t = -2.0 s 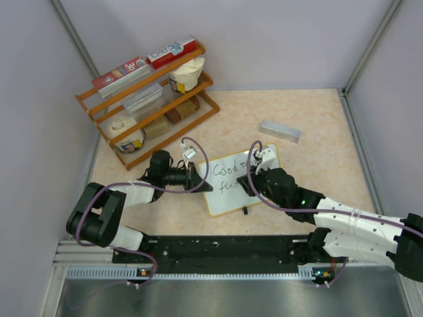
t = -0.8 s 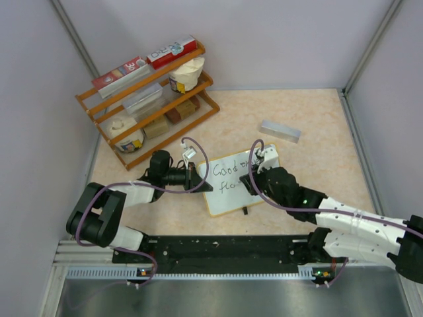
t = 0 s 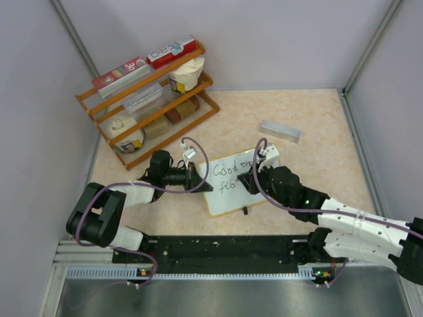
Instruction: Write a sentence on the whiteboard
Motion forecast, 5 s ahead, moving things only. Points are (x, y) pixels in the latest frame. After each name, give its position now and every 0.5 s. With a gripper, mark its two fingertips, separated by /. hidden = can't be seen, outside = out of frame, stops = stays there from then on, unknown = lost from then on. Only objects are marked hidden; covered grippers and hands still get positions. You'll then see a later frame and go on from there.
white marker pen: (247, 180) (250, 176) (251, 177) (251, 177) (251, 178) (252, 180) (252, 180) (253, 179) stops
robot's right gripper: (239, 175)/(240, 174) (244, 171)/(245, 171) (245, 175)/(246, 175) (246, 173)/(247, 173) (244, 173)/(245, 173) (245, 176)/(246, 175) (246, 177)/(247, 177) stops

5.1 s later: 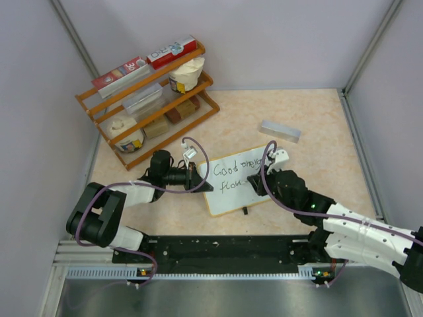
robot's right gripper: (249, 176)/(251, 176) (250, 176)/(251, 176) (251, 175)/(252, 174) (253, 172)/(254, 172) (254, 170)/(255, 170) (256, 170)/(257, 170) (256, 171)/(257, 170) (253, 172)/(254, 172) (254, 174)/(255, 174) (256, 176)/(257, 176) (253, 178)/(254, 177)

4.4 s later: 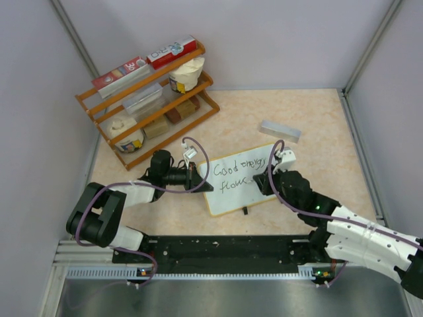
white marker pen: (260, 178) (259, 179) (260, 180) (266, 180) (267, 179) (265, 179) (264, 186) (264, 196) (265, 202) (267, 207) (268, 213)
robot's left gripper: (213, 188)/(213, 188) (213, 188)/(213, 188) (213, 188)/(213, 188) (211, 187)/(213, 189) (202, 179)/(211, 188) (185, 169)/(200, 177) (178, 165)/(195, 171) stops
robot's right gripper: (255, 175)/(257, 175) (254, 178)/(255, 177) (254, 176)/(255, 175) (259, 176)/(260, 176) (260, 176)/(261, 175) (256, 177)/(257, 177) (260, 184)/(261, 184) (265, 192)/(265, 192) (265, 206)/(265, 206) (268, 212)/(269, 212) (269, 211)/(270, 213)

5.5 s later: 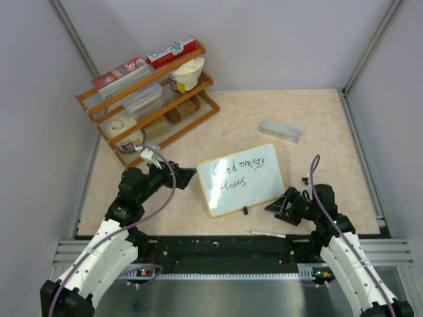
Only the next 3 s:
robot's left gripper: (178, 164)/(195, 169) (178, 163)/(195, 168) (180, 162)/(196, 167) (176, 162)/(193, 165) (163, 165)/(183, 163) (155, 165)/(176, 161) (154, 160)/(175, 156)
robot's right gripper: (266, 208)/(275, 215) (268, 193)/(281, 200) (269, 190)/(283, 198) (274, 181)/(291, 187) (289, 166)/(309, 171) (295, 162)/(316, 168) (300, 158)/(322, 164)

